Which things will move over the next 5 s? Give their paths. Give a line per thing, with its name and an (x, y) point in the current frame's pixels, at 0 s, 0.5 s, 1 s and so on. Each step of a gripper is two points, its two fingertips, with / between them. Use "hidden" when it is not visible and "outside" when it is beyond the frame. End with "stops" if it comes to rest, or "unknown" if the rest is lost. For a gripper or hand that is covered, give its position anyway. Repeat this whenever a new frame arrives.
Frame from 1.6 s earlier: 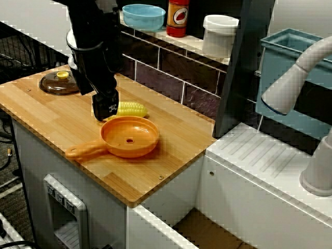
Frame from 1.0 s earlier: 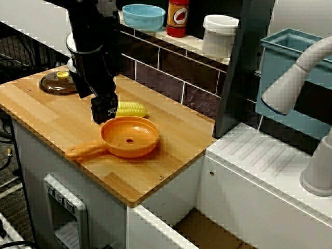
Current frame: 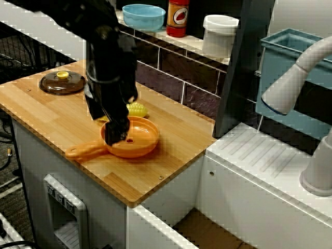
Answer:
orange frying pan: (122, 139) (121, 138) (120, 138) (119, 137) (119, 137) (119, 137) (116, 133) (109, 123) (102, 113) (92, 99) (72, 69)
black robot gripper: (96, 117)/(113, 143) (97, 110)/(113, 133) (97, 103)/(114, 123) (94, 104)/(114, 121) (88, 111)/(112, 125) (83, 118)/(110, 129) (79, 119)/(105, 127) (76, 112)/(96, 118) (73, 104)/(86, 108) (68, 92)/(75, 95) (52, 64)/(57, 66)

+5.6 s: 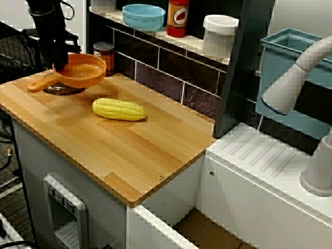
orange frying pan: (74, 72) (78, 80) (81, 88) (83, 94) (82, 98) stops
black robot gripper: (54, 67)/(60, 70) (58, 76)/(64, 78) (60, 83)/(68, 85) (57, 86)/(71, 89) (48, 87)/(73, 90) (46, 77)/(71, 80) (48, 74)/(72, 79) (50, 72)/(73, 77) (52, 70)/(74, 76) (52, 71)/(74, 78) (52, 74)/(73, 81)

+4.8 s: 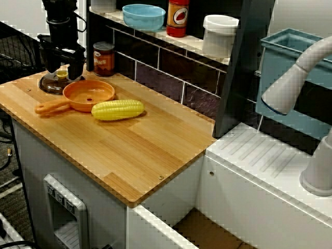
glass lid with yellow knob: (62, 82) (62, 82) (63, 82) (63, 82) (63, 73) (64, 65) (70, 69) (77, 73) (82, 79) (87, 85) (92, 91)
black robot gripper: (52, 72)/(74, 79) (52, 75)/(72, 82) (53, 76)/(68, 82) (54, 77)/(66, 81) (54, 68)/(66, 72) (55, 59)/(67, 64) (60, 63)/(73, 67) (65, 67)/(78, 71) (71, 72)/(84, 77) (77, 78)/(89, 83) (82, 84)/(95, 89)

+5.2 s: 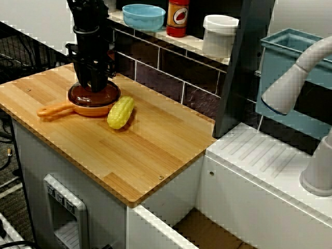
black robot gripper: (85, 87)/(97, 92) (81, 86)/(99, 93) (79, 85)/(100, 94) (76, 84)/(97, 93) (75, 82)/(95, 90) (75, 78)/(96, 86) (78, 77)/(101, 85) (85, 84)/(109, 92) (93, 94)/(117, 103) (97, 104)/(122, 113) (98, 114)/(123, 123)

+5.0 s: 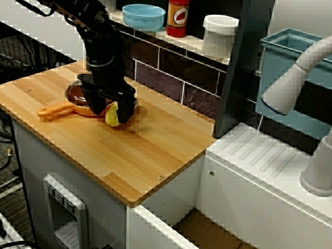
yellow corn cob: (120, 111) (120, 110) (119, 110) (115, 109) (107, 94) (98, 77) (91, 59) (85, 39) (84, 17) (86, 3) (97, 0)
black robot gripper: (98, 114)/(123, 123) (97, 115)/(122, 123) (96, 116)/(120, 123) (94, 117)/(115, 121) (85, 103)/(105, 105) (75, 85)/(94, 85) (66, 66)/(85, 65) (58, 44)/(77, 45) (55, 24)/(74, 25) (57, 8)/(76, 12) (70, 4)/(89, 8)

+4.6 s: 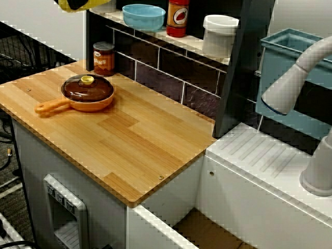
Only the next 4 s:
yellow corn cob: (86, 0) (100, 0) (104, 0) (108, 0) (111, 0) (117, 0) (121, 0) (123, 0) (126, 6)
black robot gripper: (57, 4)/(76, 9) (74, 4)/(92, 8) (79, 2)/(96, 6) (83, 4)/(100, 6) (87, 0)/(104, 2) (93, 1)/(110, 3) (96, 4)/(114, 6) (97, 4)/(115, 6) (101, 11)/(120, 13)

